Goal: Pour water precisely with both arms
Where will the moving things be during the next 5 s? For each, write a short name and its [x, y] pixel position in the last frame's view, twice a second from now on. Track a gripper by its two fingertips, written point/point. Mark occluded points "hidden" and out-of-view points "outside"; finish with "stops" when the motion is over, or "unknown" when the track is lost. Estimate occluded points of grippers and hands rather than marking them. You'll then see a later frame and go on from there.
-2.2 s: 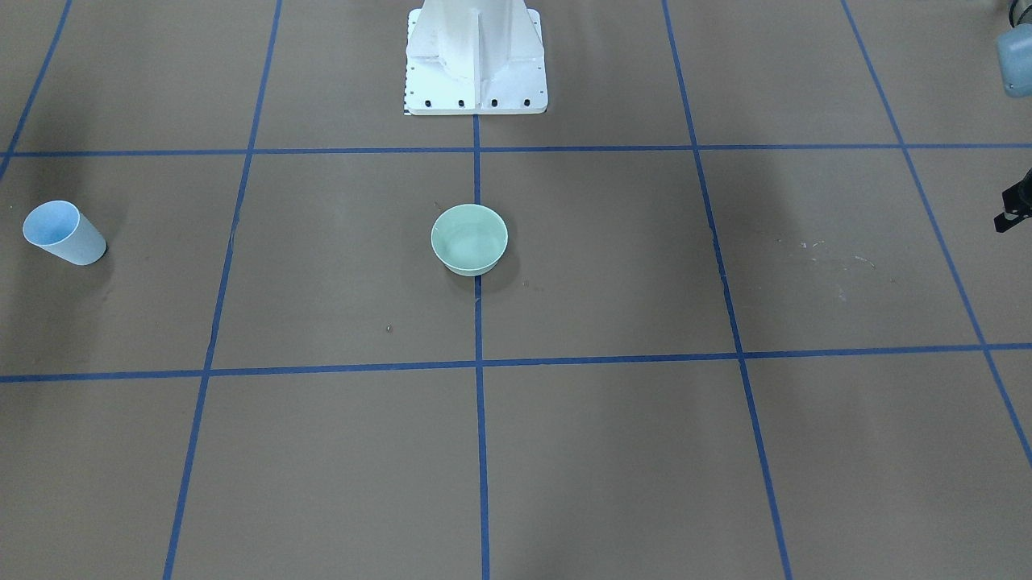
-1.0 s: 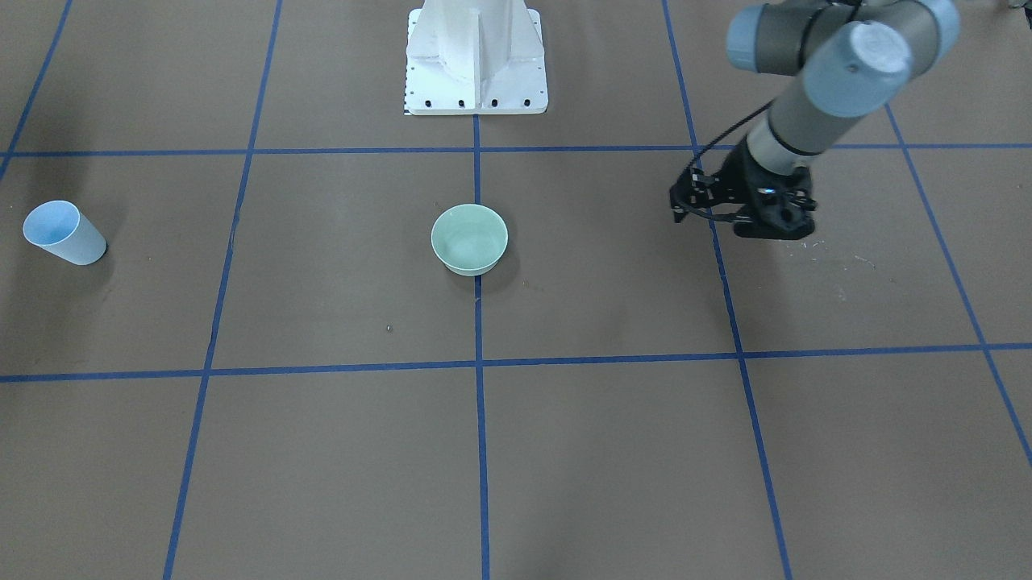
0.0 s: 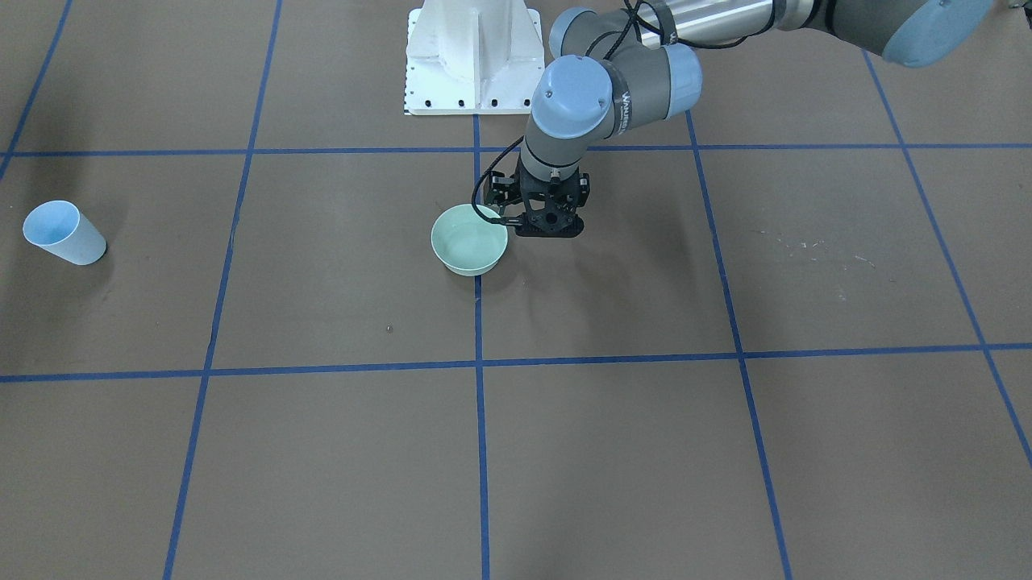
pale green bowl: [469, 240] [469, 240] [469, 240] [469, 239] [483, 234] [582, 240] [681, 245] [782, 248] [837, 255] [856, 265] [863, 269]
robot's left gripper: [557, 209]/[505, 207] [530, 218]/[484, 217] [521, 222]/[485, 221] [509, 224]/[499, 224] [507, 228]/[505, 228] [561, 241]/[560, 241] [694, 244]/[692, 244] [826, 247]/[824, 246] [889, 258]/[887, 258] [897, 261]/[889, 261] [920, 261]/[877, 256]

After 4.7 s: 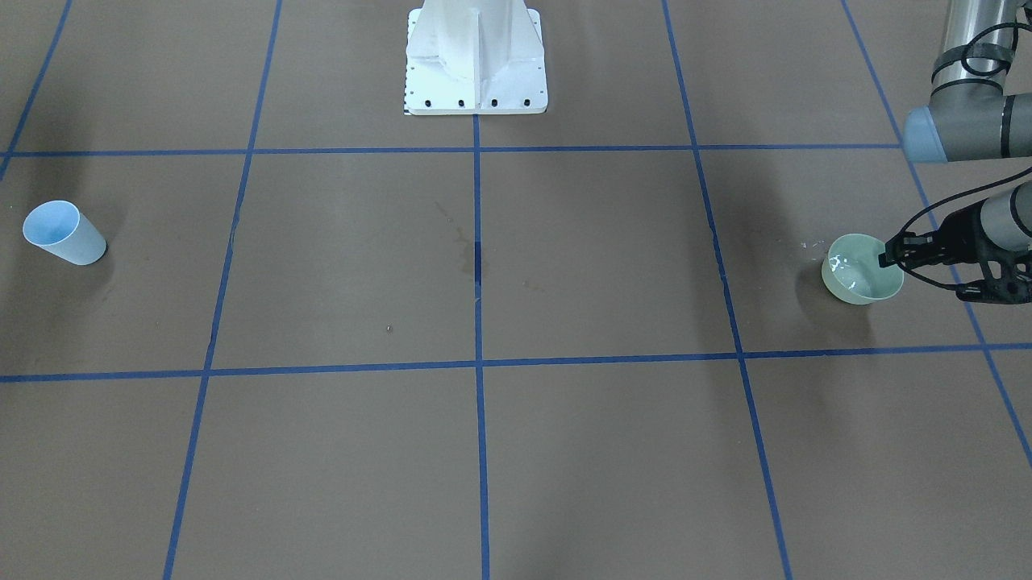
robot's left gripper: [902, 263]/[884, 261] [936, 257]/[886, 250] outside/[991, 235] outside outside stops

